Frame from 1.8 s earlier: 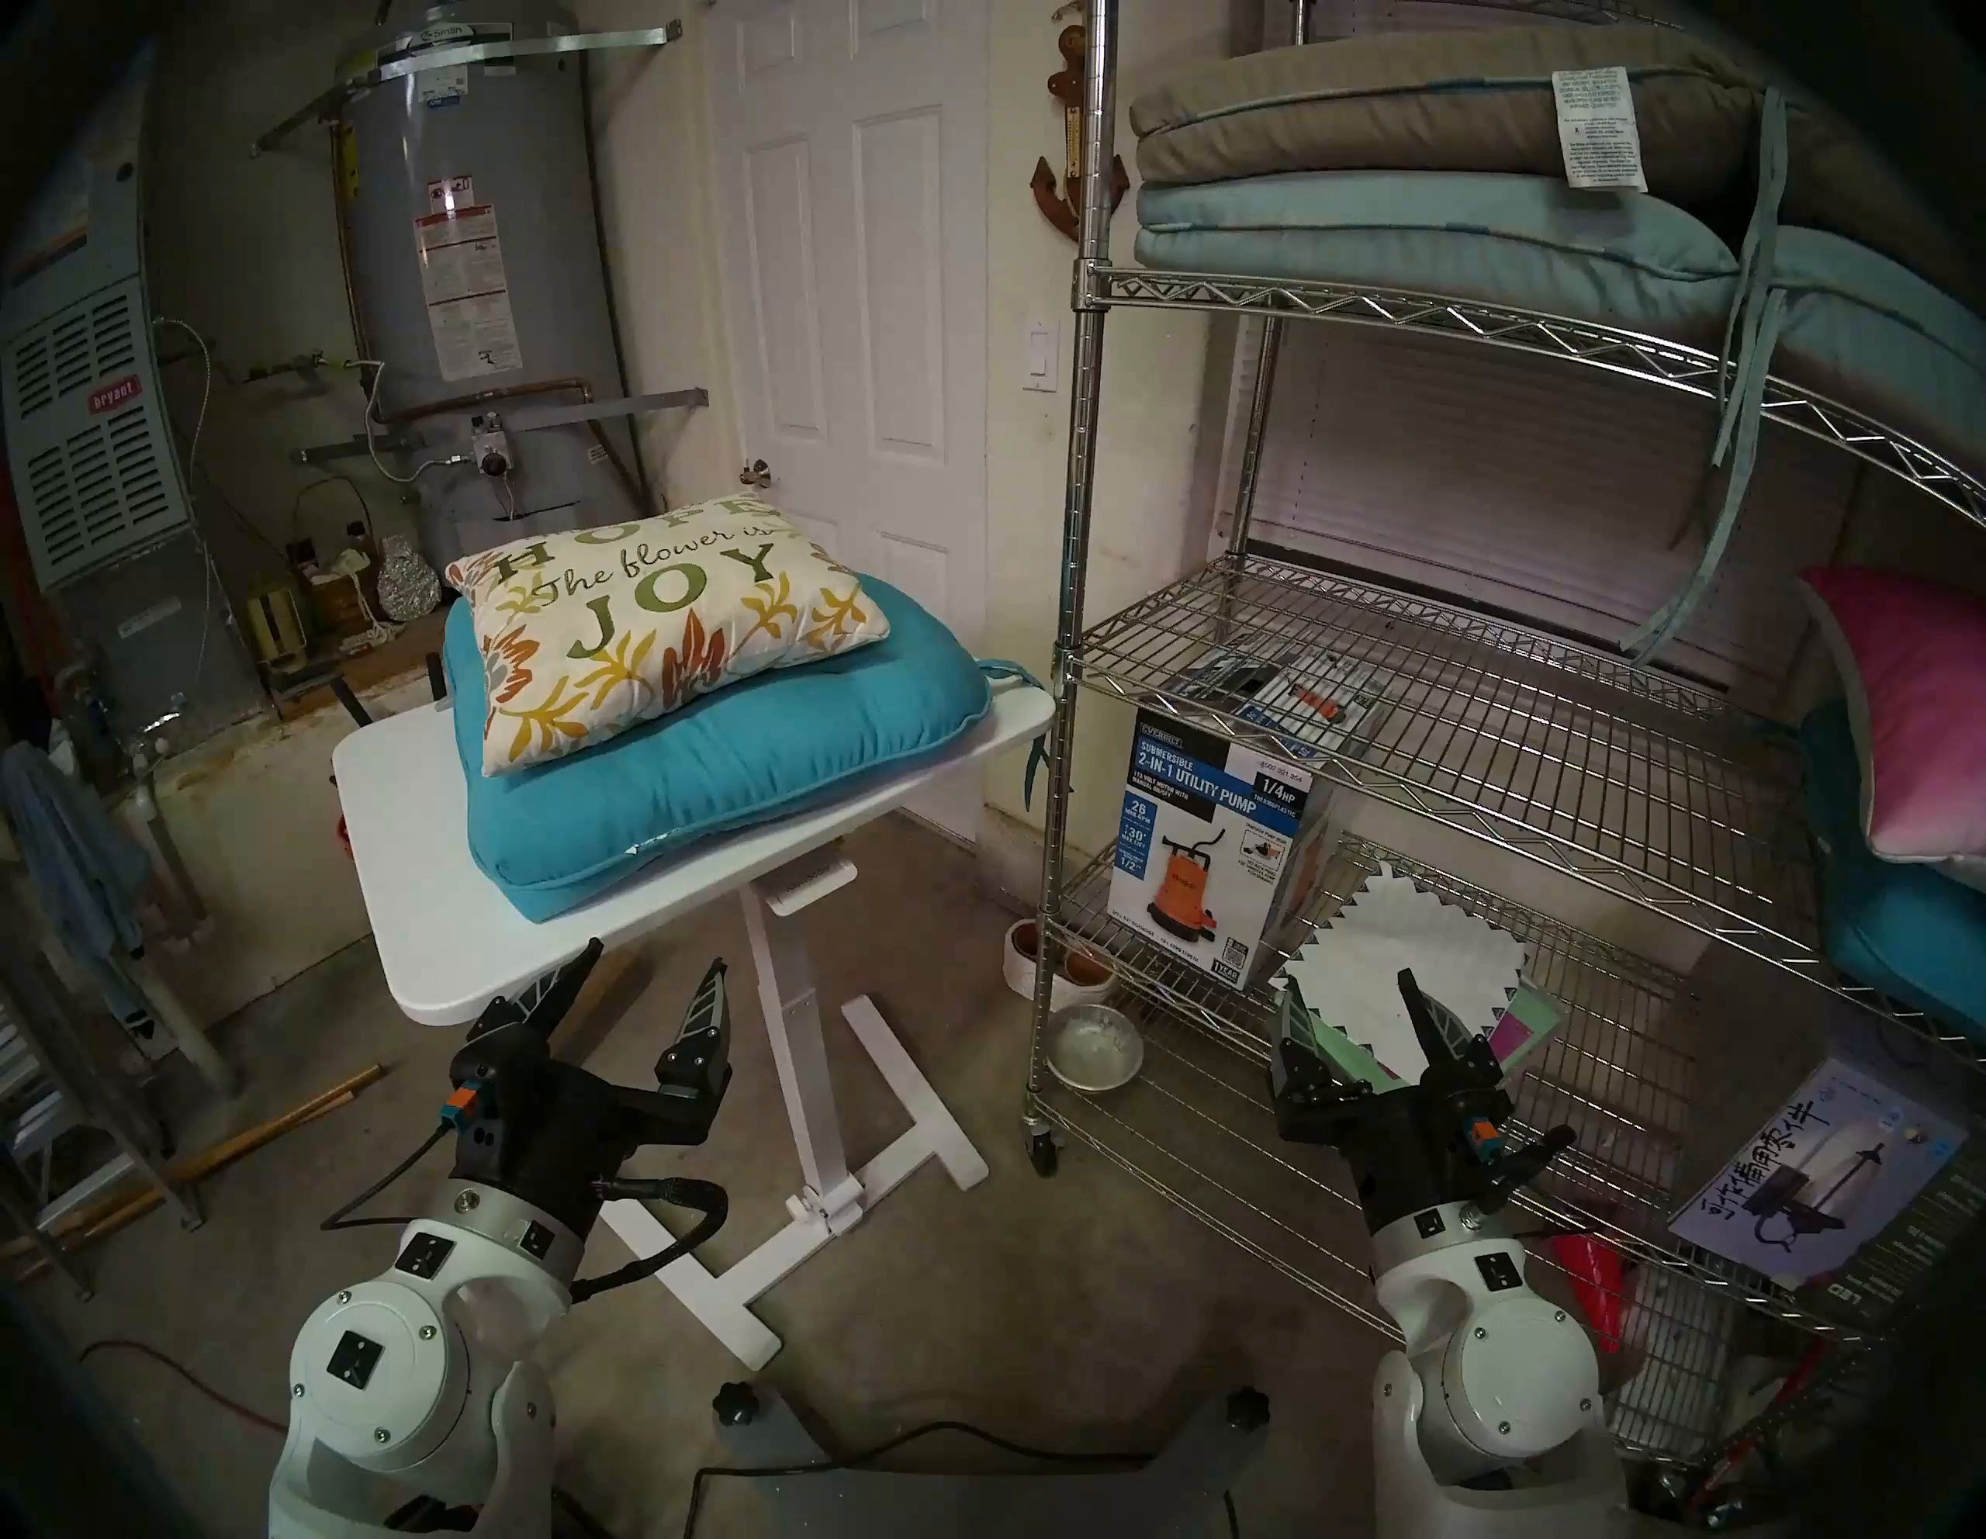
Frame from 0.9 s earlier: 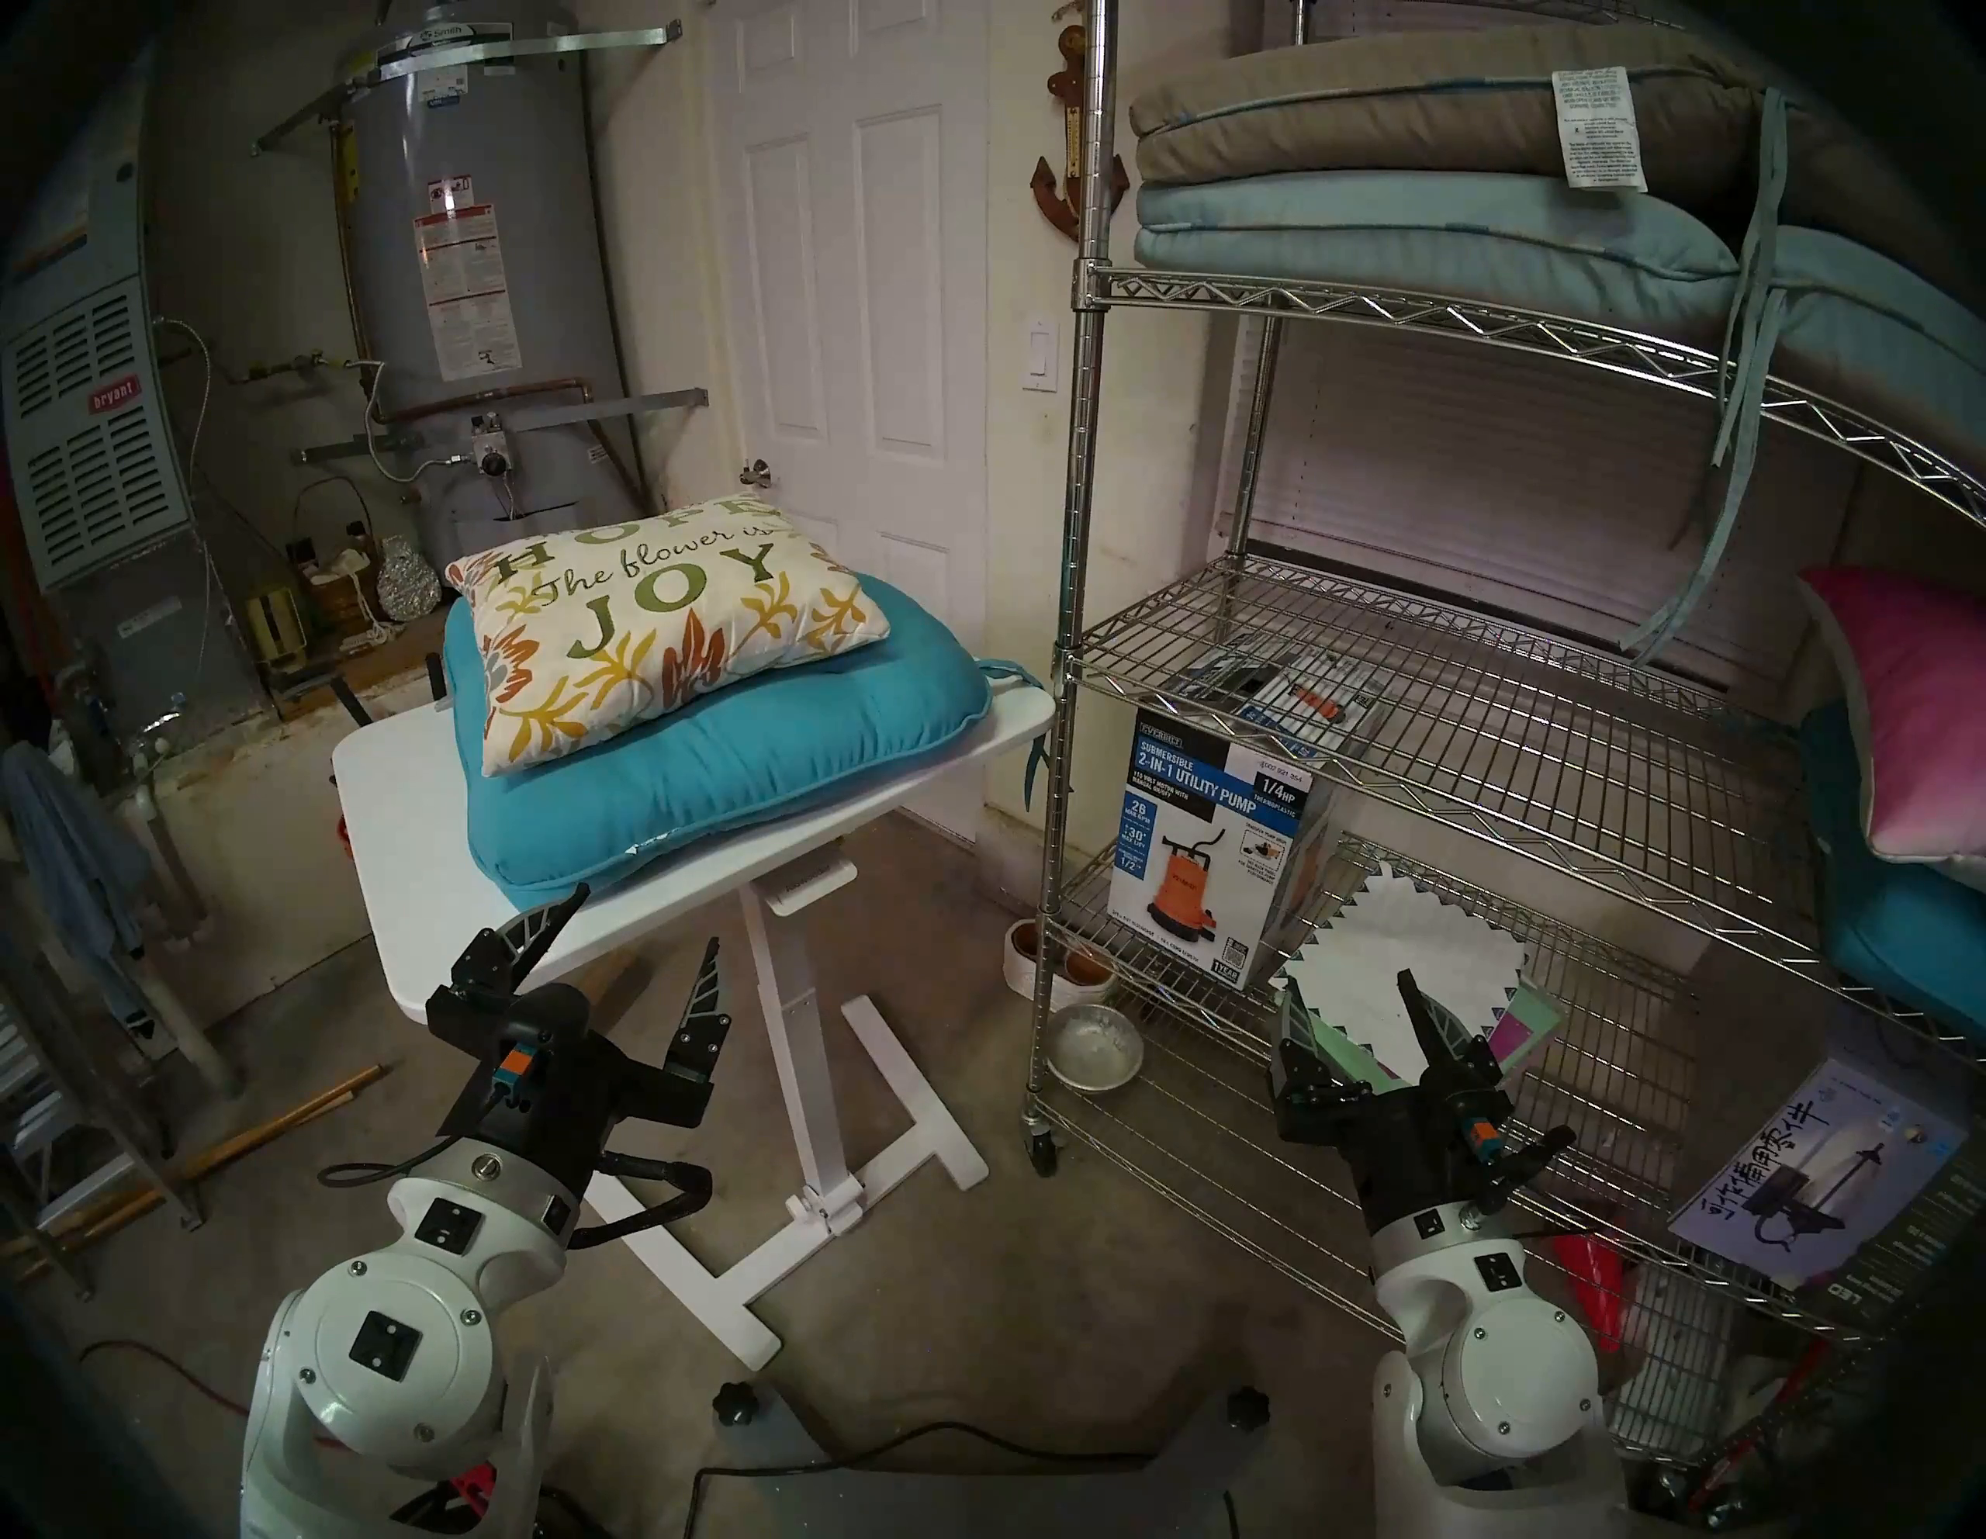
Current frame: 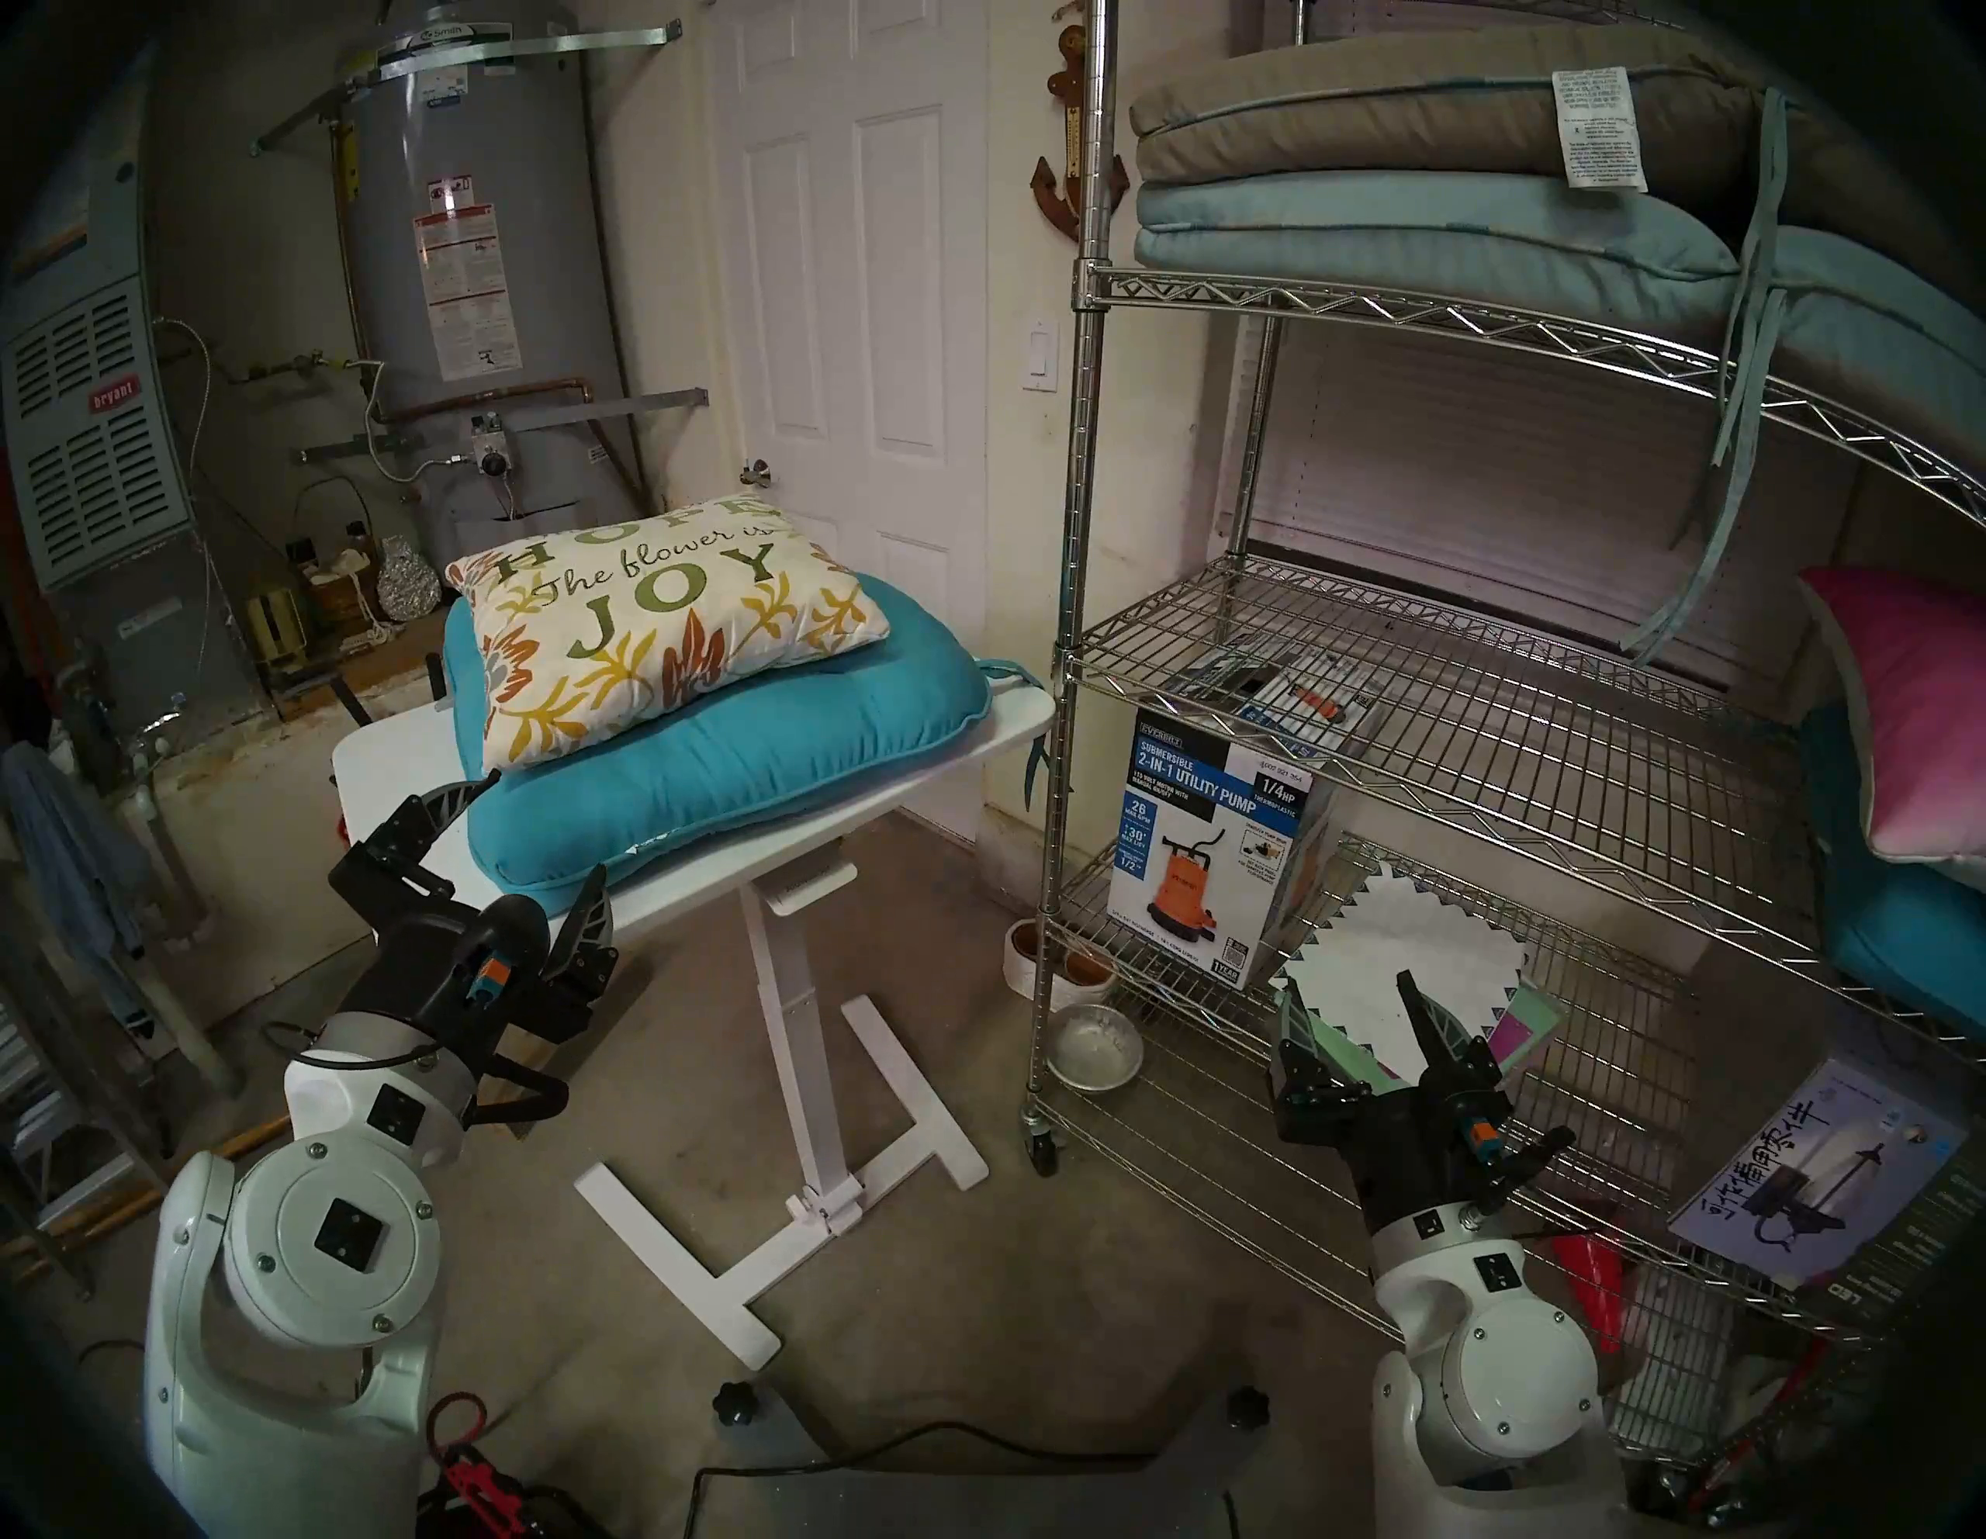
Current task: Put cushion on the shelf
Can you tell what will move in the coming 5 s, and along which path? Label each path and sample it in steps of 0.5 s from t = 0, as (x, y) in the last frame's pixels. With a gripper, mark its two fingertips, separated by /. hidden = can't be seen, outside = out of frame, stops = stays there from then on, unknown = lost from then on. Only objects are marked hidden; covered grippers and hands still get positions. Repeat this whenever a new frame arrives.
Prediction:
floral lettered cushion: (655, 624) (655, 624) (655, 624) (655, 624) (655, 624) (655, 621) (659, 616) (661, 620) (670, 631) (683, 645) (692, 659)
robot's left gripper: (489, 786)/(595, 867) (504, 743)/(586, 833) (518, 666)/(584, 762) (594, 645)/(647, 741) (610, 608)/(654, 704) (618, 585)/(656, 679) (635, 585)/(668, 667) (694, 650)/(698, 659) (716, 686)/(720, 694) (734, 688)/(737, 697) (726, 697)/(730, 707)

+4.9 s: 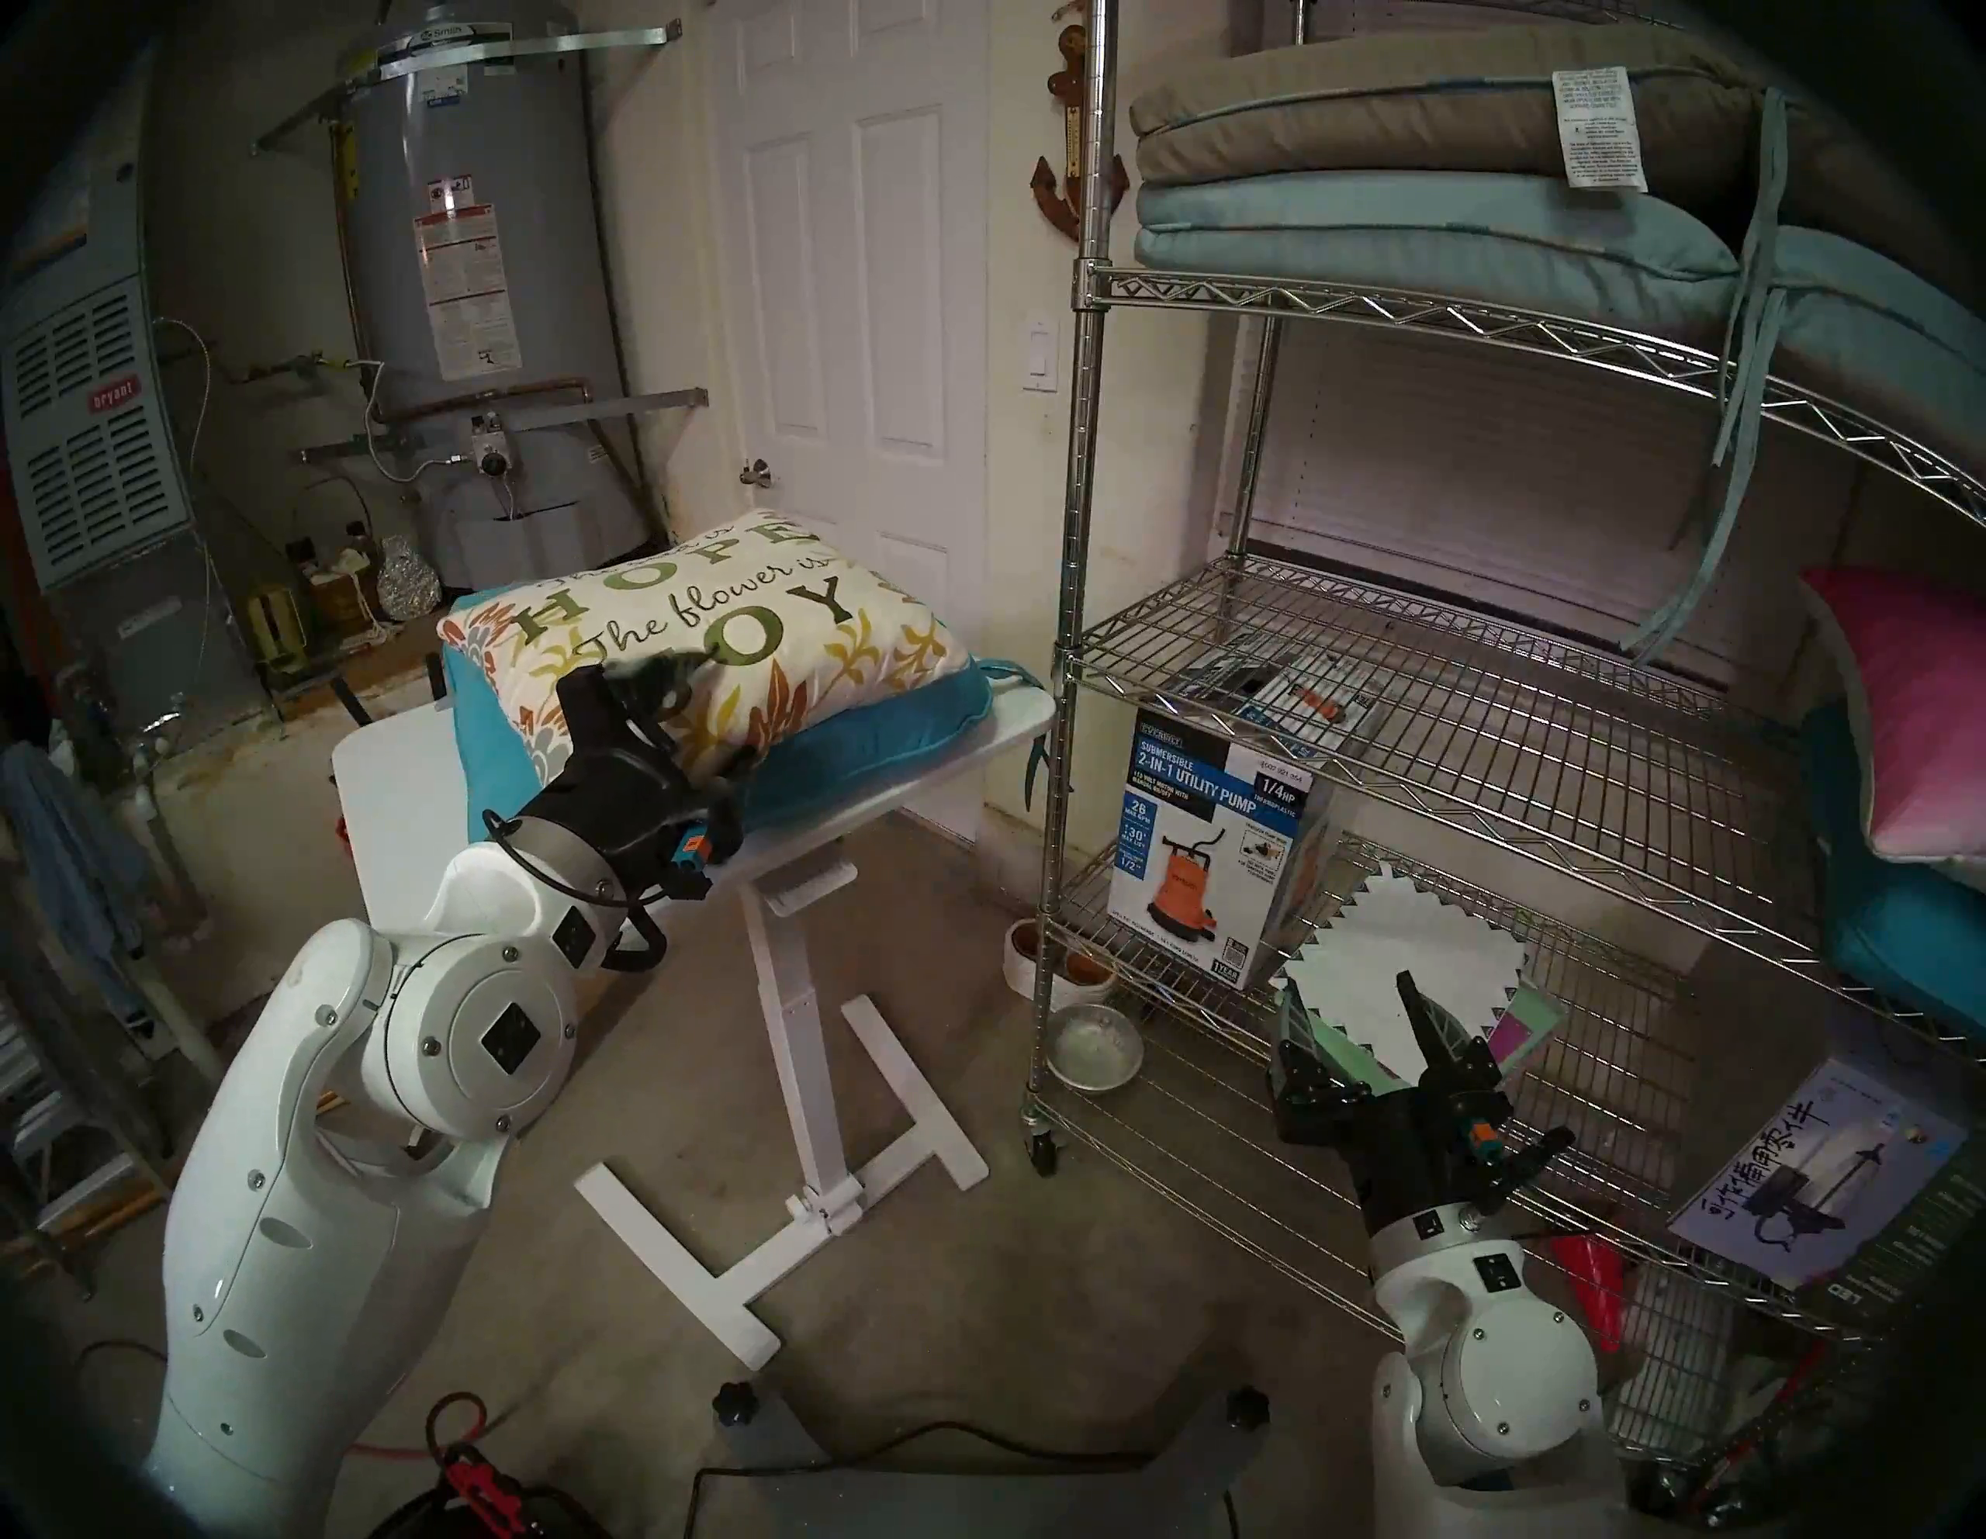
robot's left gripper: (727, 696)/(731, 705) (695, 658)/(745, 762) (726, 672)/(791, 778) (739, 724)/(818, 827) (745, 785)/(830, 883) (702, 795)/(829, 874) (653, 816)/(801, 882) (631, 836)/(786, 901) (625, 845)/(781, 912) stops

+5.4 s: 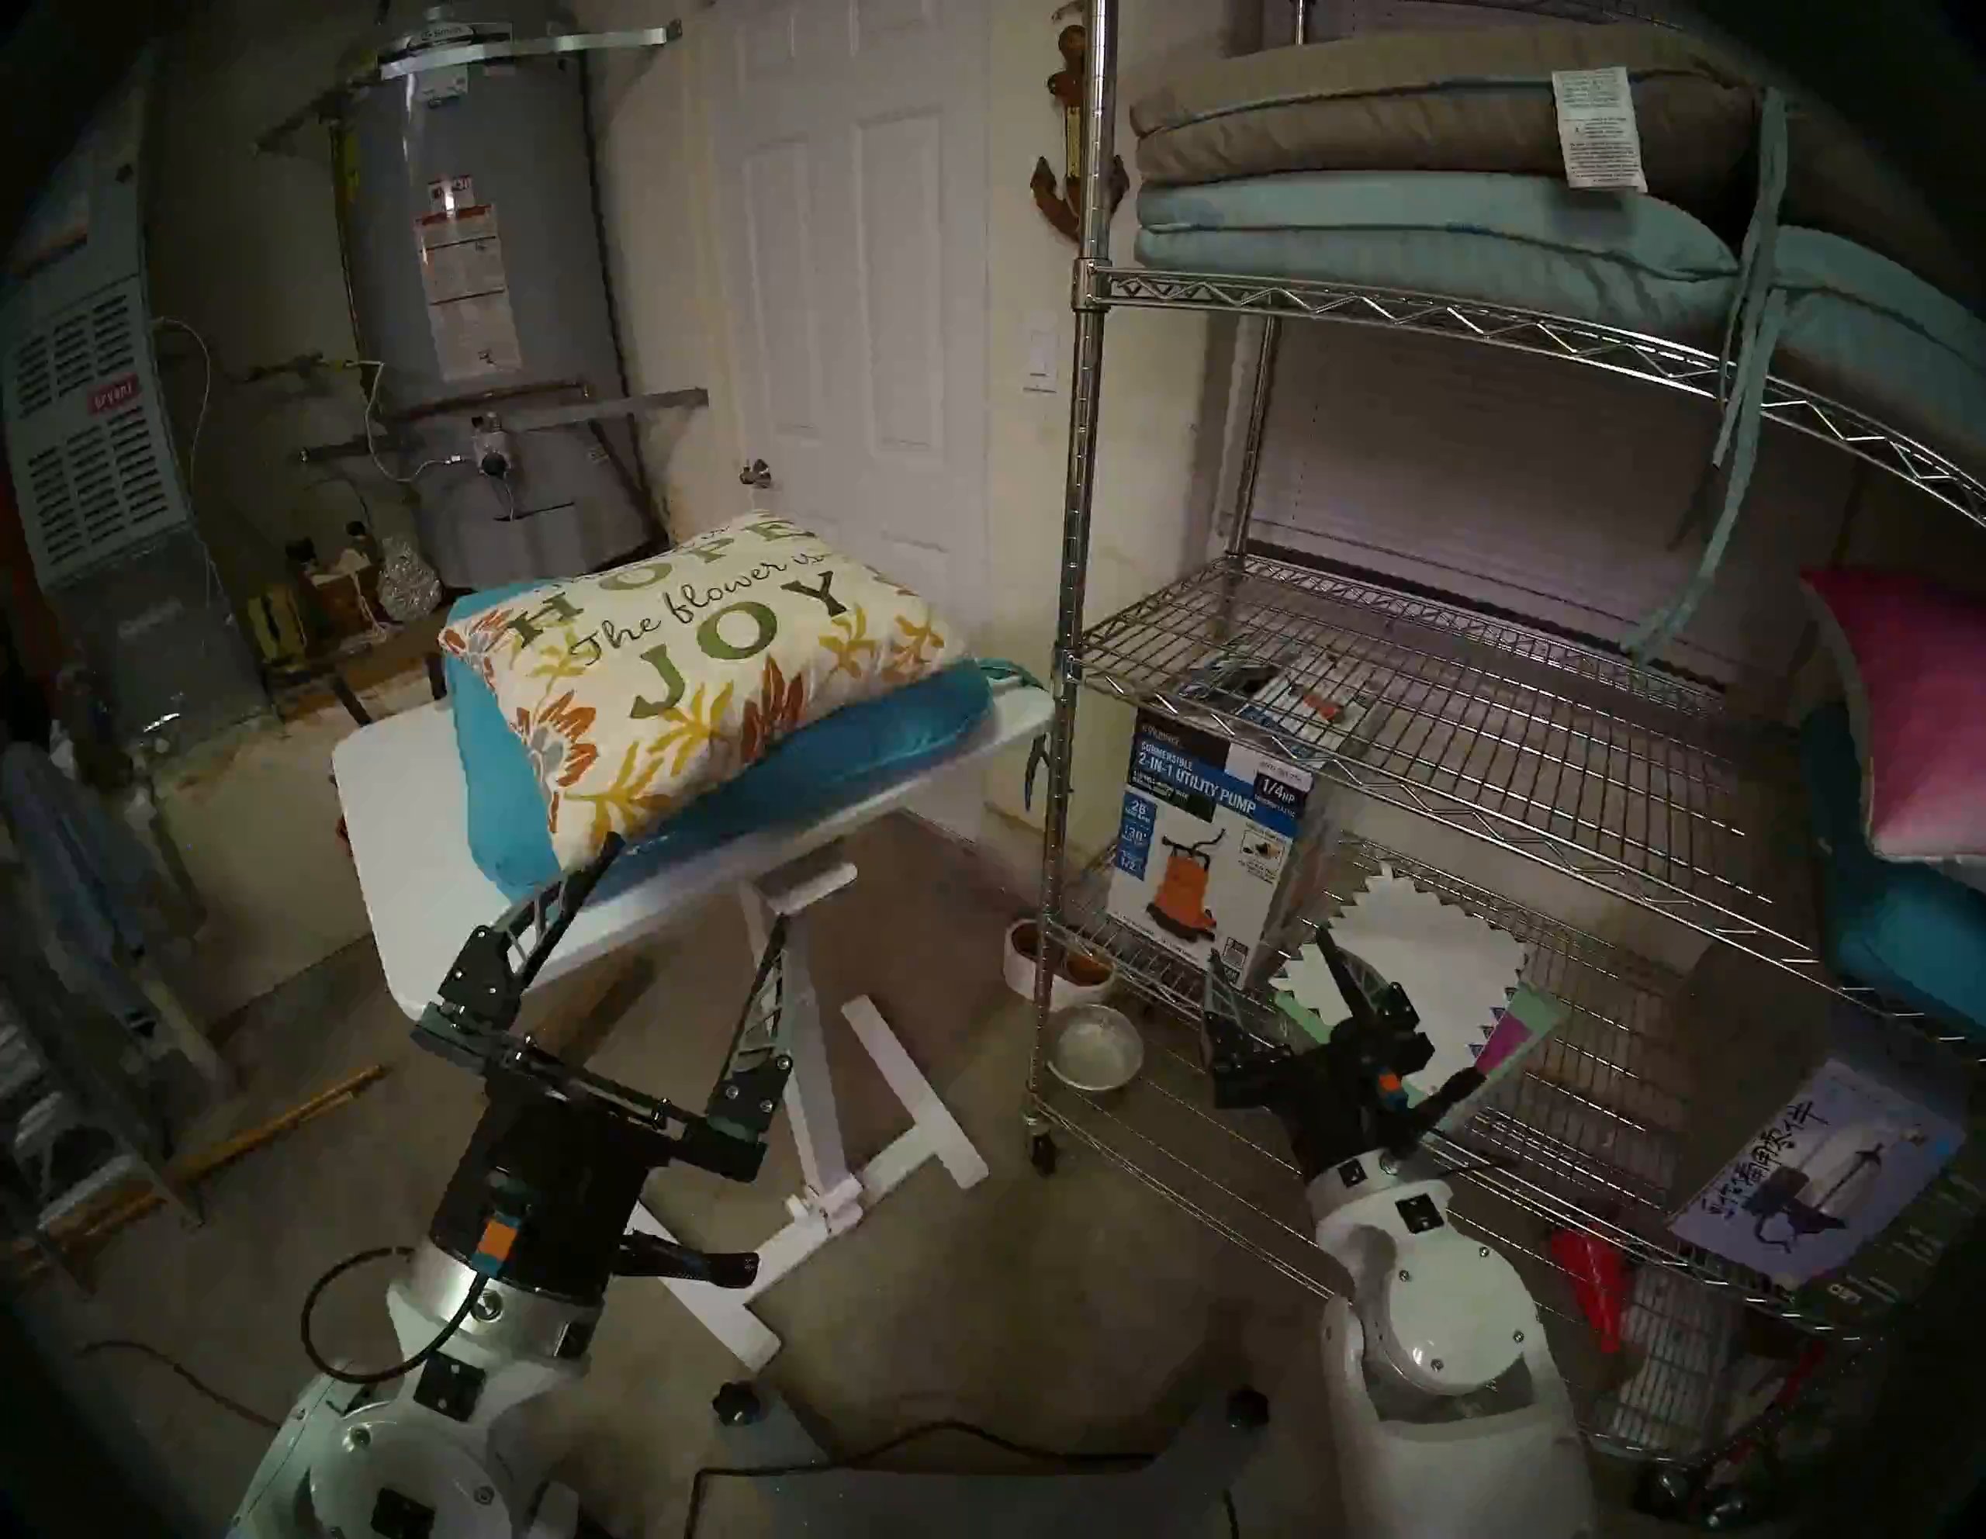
floral lettered cushion: (689, 667) (689, 667) (689, 667) (689, 667) (689, 667) (689, 667) (689, 667) (688, 665) (686, 661) (701, 652) (785, 652)
robot's right gripper: (1319, 945)/(1219, 959) (1223, 874)/(1126, 890) (1129, 811)/(1040, 816) (1035, 777)/(953, 770) (960, 760)/(877, 742) (880, 739)/(797, 707) (807, 721)/(723, 675) (759, 718)/(683, 652) (769, 721)/(705, 641) (793, 670)/(787, 663) (901, 678)/(895, 671)

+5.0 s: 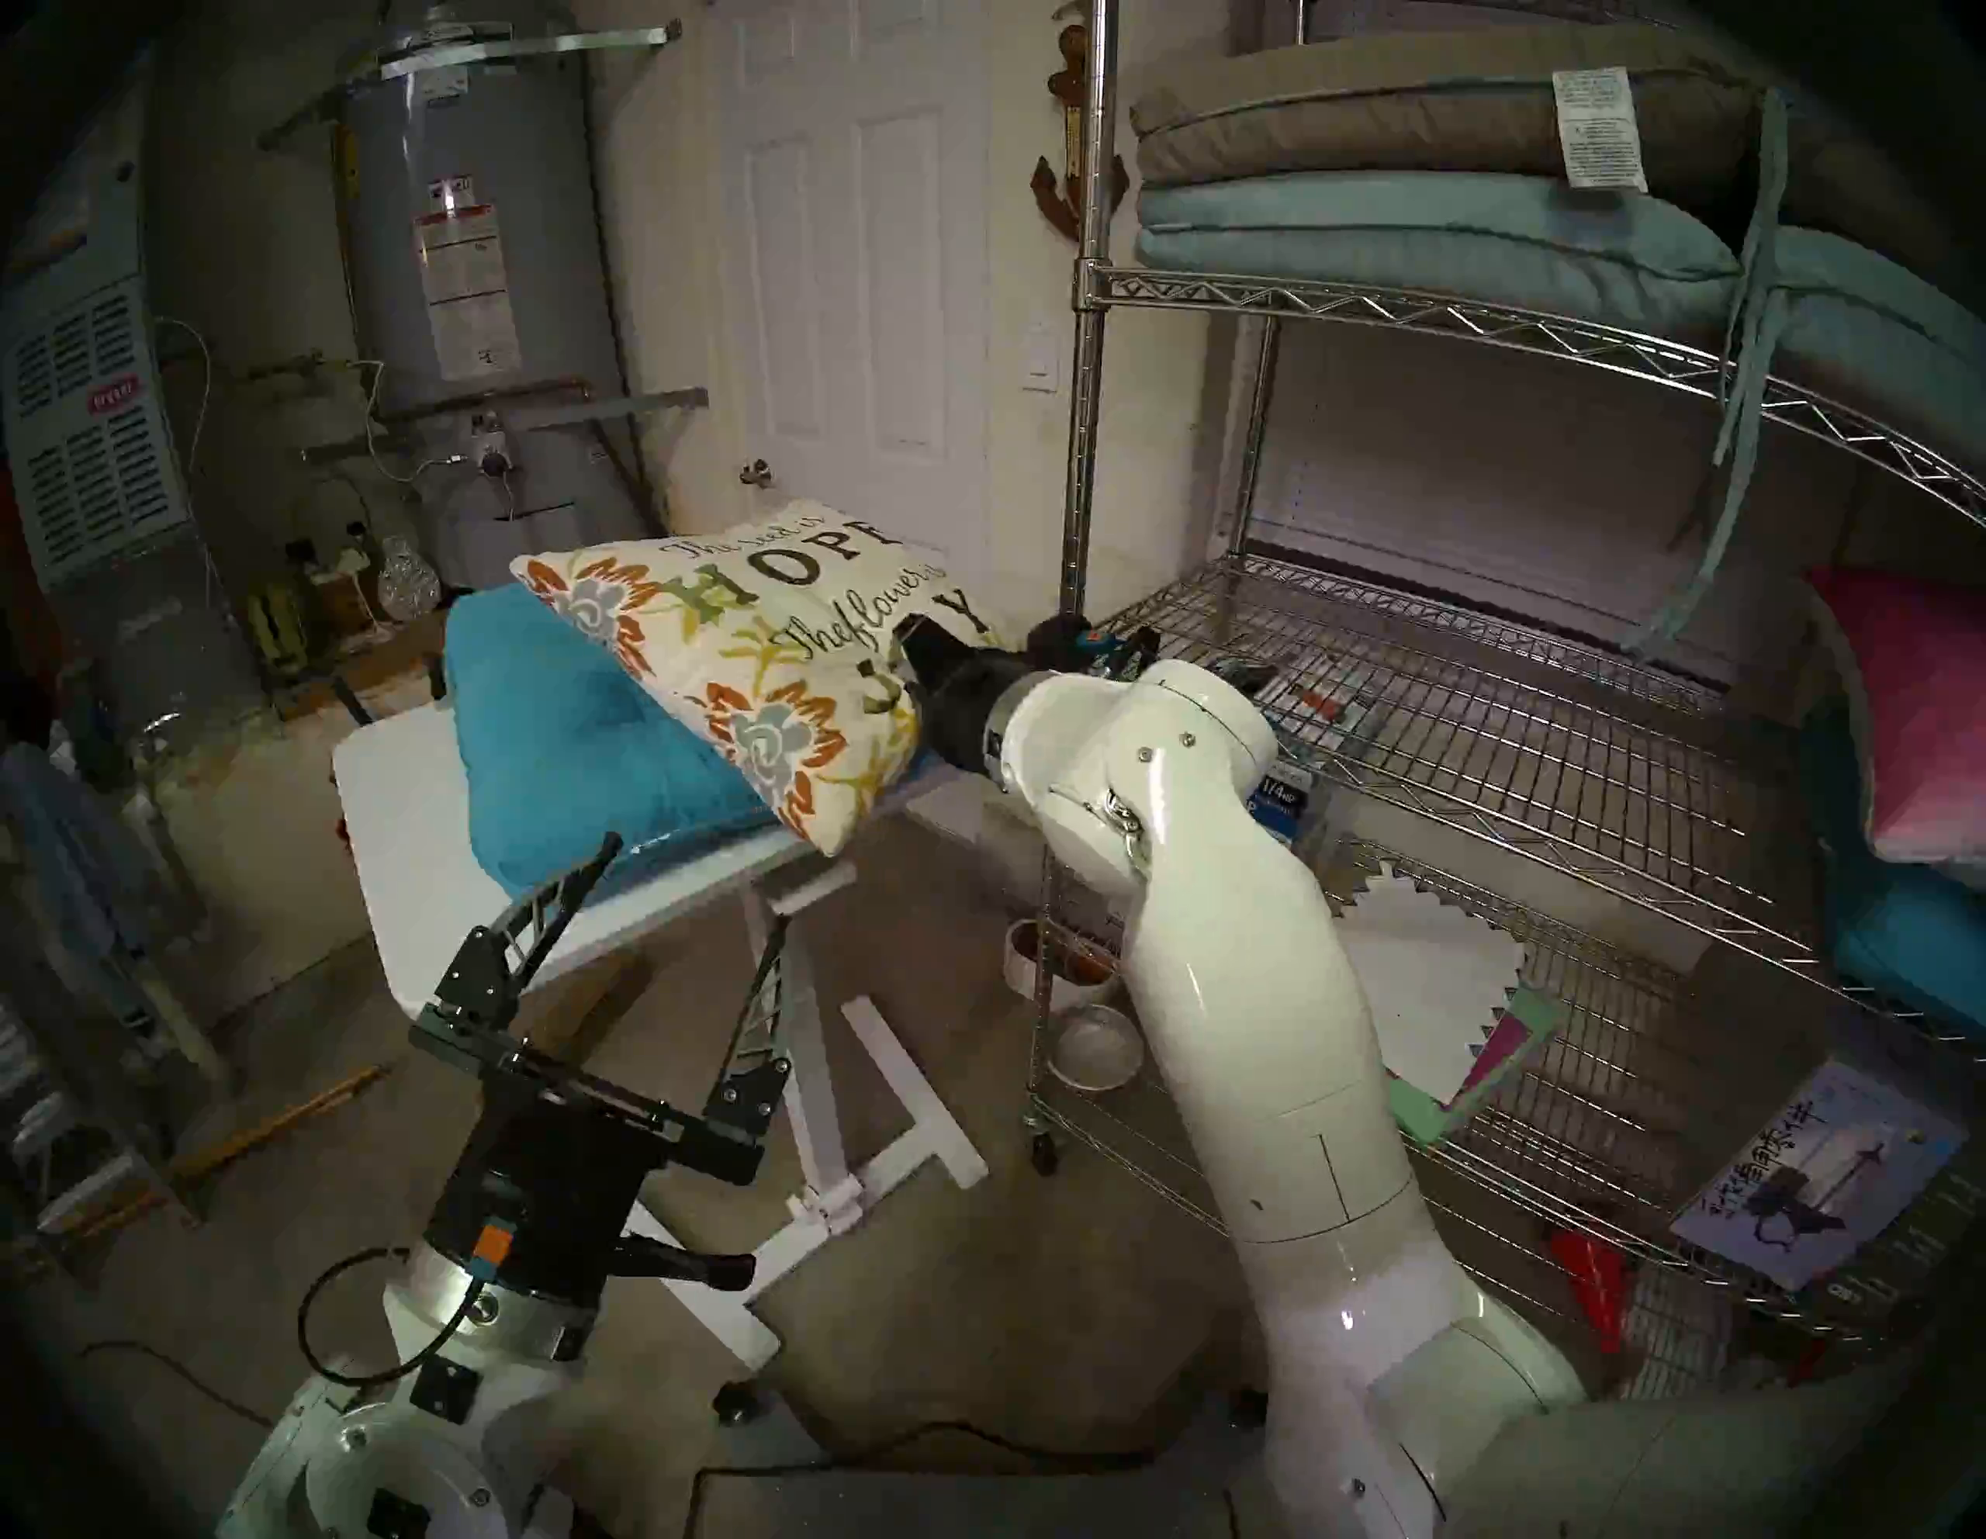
floral lettered cushion: (785, 652) (874, 652) (959, 657) (1042, 671) (1129, 693) (1199, 694) (1250, 665) (1282, 647) (1300, 628) (1330, 610) (1334, 608)
robot's right gripper: (901, 678)/(895, 671) (976, 667)/(970, 660) (1057, 660)/(1051, 654) (1161, 658)/(1156, 652) (1248, 657)/(1243, 651) (1312, 650)/(1309, 646) (1372, 602)/(1369, 598) (1411, 603)/(1407, 599) (1414, 589)/(1410, 585) (1443, 594)/(1439, 591) (1451, 601)/(1447, 598)

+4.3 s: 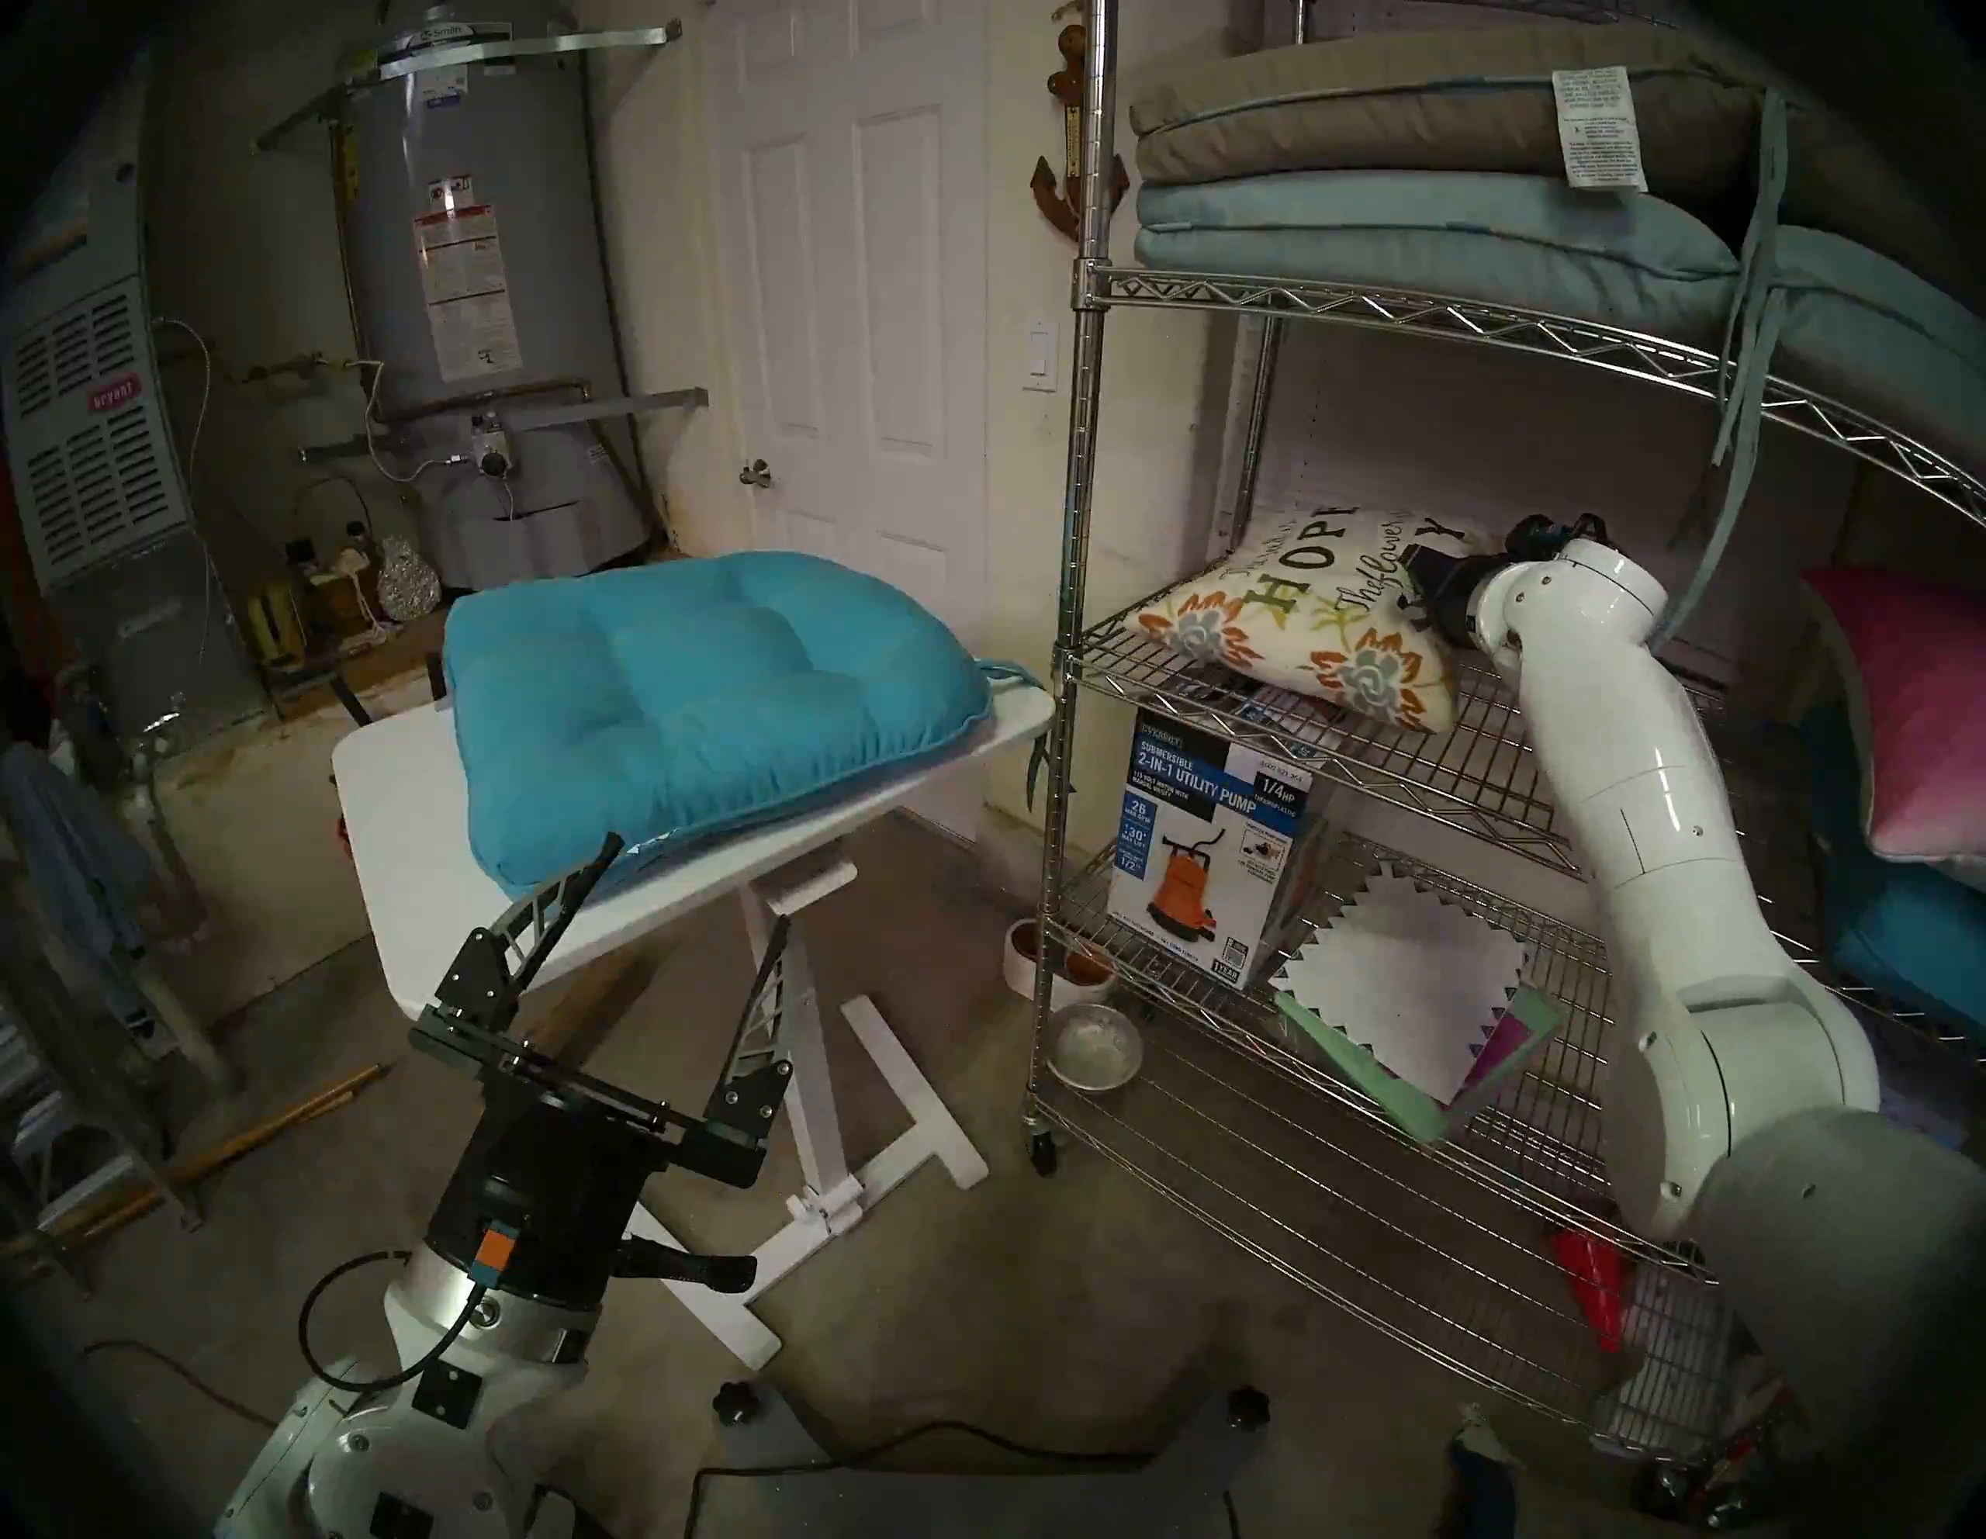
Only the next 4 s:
robot's right gripper: (1430, 587)/(1426, 584) (1454, 601)/(1450, 599) (1475, 586)/(1410, 552) (1472, 589)/(1404, 556) (1543, 582)/(1474, 545) (1595, 545)/(1526, 505) (1602, 565)/(1534, 526) stops

